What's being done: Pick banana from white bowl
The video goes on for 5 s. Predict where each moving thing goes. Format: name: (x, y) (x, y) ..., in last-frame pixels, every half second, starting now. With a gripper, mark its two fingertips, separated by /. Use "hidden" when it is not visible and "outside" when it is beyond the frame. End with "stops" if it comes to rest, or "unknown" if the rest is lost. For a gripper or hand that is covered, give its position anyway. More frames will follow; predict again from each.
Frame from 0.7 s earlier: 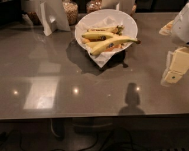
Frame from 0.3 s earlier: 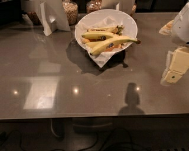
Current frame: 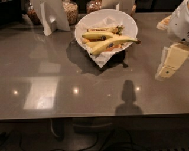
robot gripper: (158, 78)/(157, 27) (148, 69)/(152, 18) (137, 57)/(142, 19) (129, 47)/(132, 21) (123, 42)/(125, 19) (119, 42)/(120, 20) (116, 43)/(116, 21) (114, 45)/(113, 23) (113, 46)/(112, 26) (113, 47)/(111, 28) (112, 49)/(110, 33)

